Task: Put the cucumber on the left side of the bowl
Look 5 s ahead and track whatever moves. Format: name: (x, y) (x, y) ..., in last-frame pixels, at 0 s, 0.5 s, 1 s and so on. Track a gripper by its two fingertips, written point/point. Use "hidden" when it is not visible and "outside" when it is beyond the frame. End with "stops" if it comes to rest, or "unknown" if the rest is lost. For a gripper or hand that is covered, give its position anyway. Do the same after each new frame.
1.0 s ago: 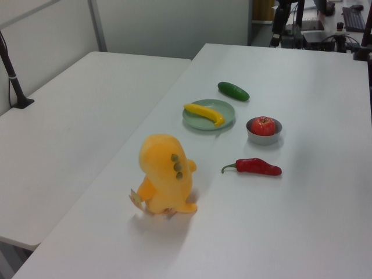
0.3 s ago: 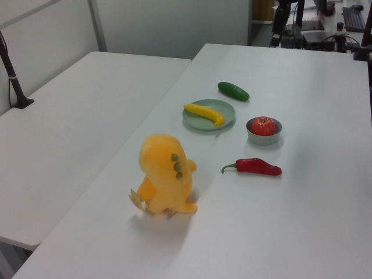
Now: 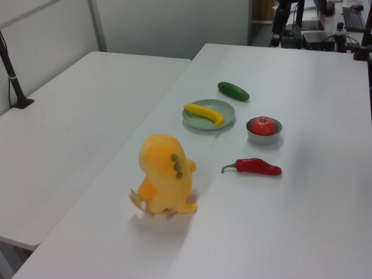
green cucumber: (234, 91) (234, 91) (234, 91) (234, 91) (234, 91) (234, 91) (234, 91) (234, 91) (234, 91) (234, 89) (235, 72)
gripper: (279, 36)/(275, 46) (279, 36)/(275, 46) (281, 39)/(277, 49) (289, 41)/(284, 51) (276, 45)/(268, 55) (261, 51)/(251, 60) (249, 66)/(239, 75) (243, 79)/(232, 88) (243, 84)/(232, 93) (239, 87)/(233, 92) (240, 70)/(234, 74)

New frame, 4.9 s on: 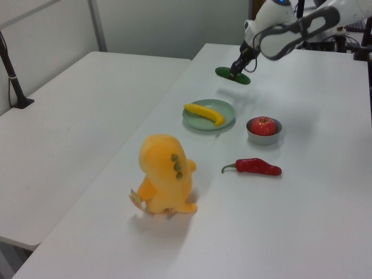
green cucumber: (233, 76) (245, 56) (253, 67) (259, 88) (260, 120) (261, 137) (260, 142) (260, 140) (260, 145) stops
gripper: (238, 73)/(232, 78) (249, 54)/(243, 59) (260, 54)/(256, 60) (262, 87)/(261, 94) (261, 117)/(261, 125) (263, 132)/(262, 141) (262, 137)/(262, 146) (263, 135)/(262, 144) (262, 130)/(259, 142) (264, 109)/(259, 123) (283, 62)/(273, 75)

